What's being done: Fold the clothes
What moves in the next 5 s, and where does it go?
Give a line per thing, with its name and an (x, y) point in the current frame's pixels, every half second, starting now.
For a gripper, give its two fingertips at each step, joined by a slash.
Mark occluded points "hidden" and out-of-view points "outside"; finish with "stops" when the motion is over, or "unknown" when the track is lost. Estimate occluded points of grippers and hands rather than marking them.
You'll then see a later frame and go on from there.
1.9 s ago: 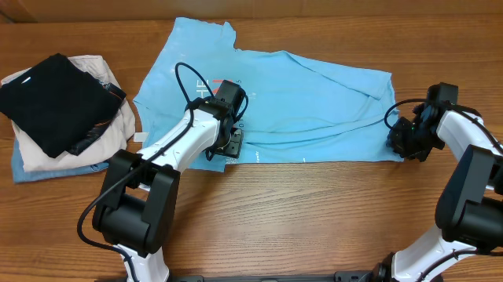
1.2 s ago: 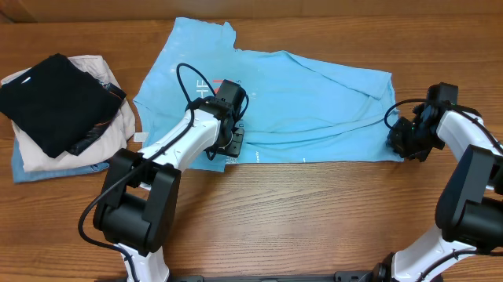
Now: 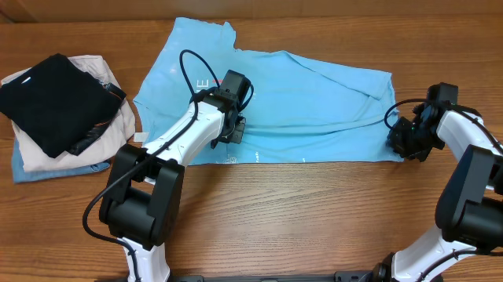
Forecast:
light blue t-shirt: (255, 104) (255, 104) (255, 104) (256, 105) (256, 105) (256, 105) (256, 106) (255, 108) (255, 109) (255, 112) (256, 129)
robot's left gripper: (223, 133)/(223, 133) (218, 114)/(225, 116) (198, 132)/(219, 138) (186, 149)/(207, 151) (174, 155)/(196, 152) (173, 163)/(196, 160) (170, 180)/(192, 177) (170, 179)/(193, 177) (169, 179)/(193, 177) (169, 180)/(193, 178) (163, 198)/(187, 197)
robot's right gripper: (387, 146)/(394, 150) (387, 146)/(394, 150) (386, 145)/(395, 151) (394, 151)/(409, 163) (390, 154)/(404, 166) (384, 164)/(394, 171) (392, 183)/(403, 190) (388, 152)/(400, 161) (392, 131)/(403, 140) (378, 144)/(389, 152) (394, 173)/(407, 181)

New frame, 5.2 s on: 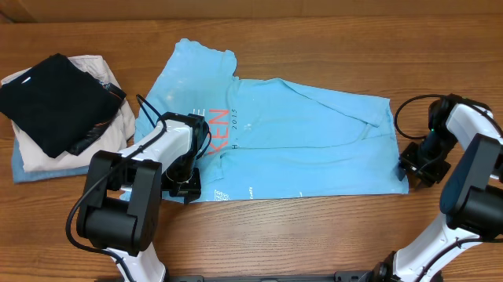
robot's left gripper: (161, 204)/(185, 204) (159, 203)/(185, 203) (155, 162)/(192, 157) (156, 117)/(193, 112) (150, 112)/(186, 105) (151, 114)/(186, 107) (152, 107)/(186, 102) (152, 79)/(183, 73) (152, 75)/(179, 68) (158, 72)/(182, 66) (171, 76)/(171, 75)
robot's right gripper: (403, 182)/(416, 190) (405, 185)/(418, 193) (416, 148)/(436, 162) (389, 113)/(408, 122) (366, 122)/(379, 128) (369, 121)/(373, 123) (372, 124)/(373, 124) stops

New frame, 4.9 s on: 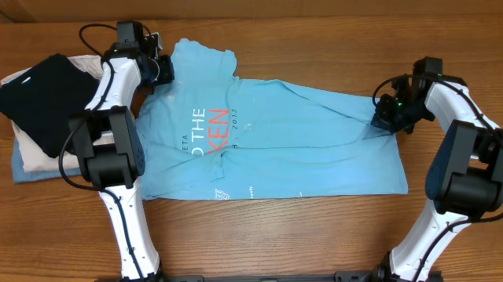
light blue t-shirt: (257, 136) (257, 136) (257, 136) (261, 142) (267, 151) (270, 157) (272, 162) stops
robot's left gripper: (169, 76)/(173, 75) (168, 64)/(168, 64) (164, 63)/(165, 63) (152, 72)/(152, 72) (146, 104)/(146, 104) (147, 106)/(147, 106) (149, 135)/(149, 135) (155, 159)/(155, 159) (154, 175)/(154, 175) stops
robot's right gripper: (373, 124)/(373, 124) (374, 125)/(374, 126) (385, 103)/(385, 103) (403, 107)/(403, 107) (418, 119)/(418, 119) (418, 120)/(418, 121) (410, 129)/(410, 129) (399, 157)/(399, 157) (411, 163)/(411, 163) (406, 171)/(406, 171) (394, 188)/(395, 189)

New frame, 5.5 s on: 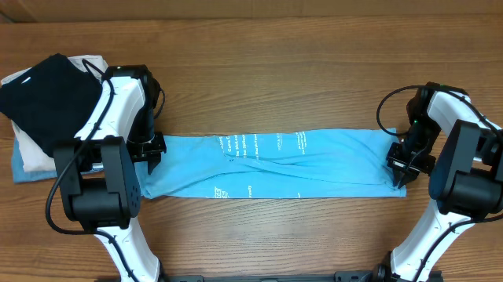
robot's left gripper: (137, 176)/(150, 174) (147, 166)/(161, 163) (166, 152)/(182, 148) (183, 151)/(199, 149) (203, 146)/(219, 144) (211, 148)/(227, 145) (215, 154)/(218, 154) (211, 168)/(211, 168) (222, 172)/(222, 172) (210, 170)/(226, 171) (207, 166)/(225, 167)
robot's right gripper: (397, 187)/(399, 188) (396, 186)/(399, 186) (395, 184)/(399, 185) (394, 182)/(402, 185) (396, 182)/(404, 185) (396, 182)/(404, 185) (396, 182)/(404, 185) (396, 181)/(404, 185) (396, 182)/(404, 185) (397, 179)/(405, 182) (398, 162)/(416, 171)

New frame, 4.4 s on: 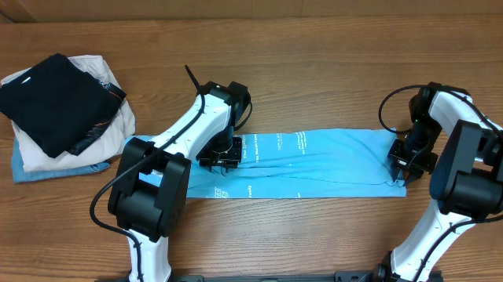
robot's left gripper: (211, 171)/(226, 171) (206, 168)/(224, 169) (216, 165)/(217, 165) (215, 164)/(215, 164) (216, 163)/(216, 163) (216, 163)/(216, 163) (217, 162)/(217, 162) (217, 162)/(217, 162) (217, 162)/(217, 162) (206, 133)/(206, 133) (202, 127)/(202, 127)
robot's right gripper: (396, 181)/(404, 185) (402, 164)/(420, 173) (392, 159)/(409, 168) (390, 162)/(407, 171) (389, 173)/(400, 179) (389, 175)/(399, 181) (395, 179)/(406, 185) (392, 186)/(403, 192) (397, 188)/(398, 188) (398, 184)/(398, 184) (403, 153)/(403, 153)

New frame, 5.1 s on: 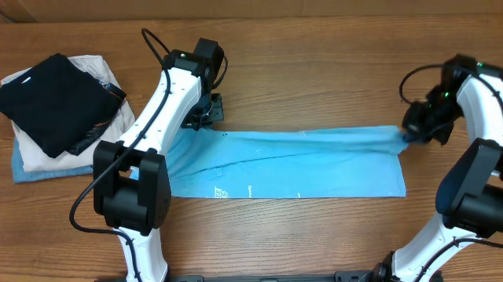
robot's left gripper: (202, 126)/(202, 126) (203, 122)/(203, 122) (198, 121)/(198, 121) (199, 125)/(199, 125) (205, 138)/(205, 138) (206, 151)/(206, 151) (202, 165)/(203, 165) (202, 169)/(204, 169) (194, 173)/(212, 173) (199, 162)/(202, 162) (201, 165)/(204, 165)
robot's right gripper: (406, 141)/(406, 141) (402, 95)/(402, 95) (397, 102)/(398, 102) (405, 136)/(405, 136) (399, 156)/(399, 156) (393, 172)/(393, 172) (395, 173)/(396, 174) (396, 175)/(397, 175) stops

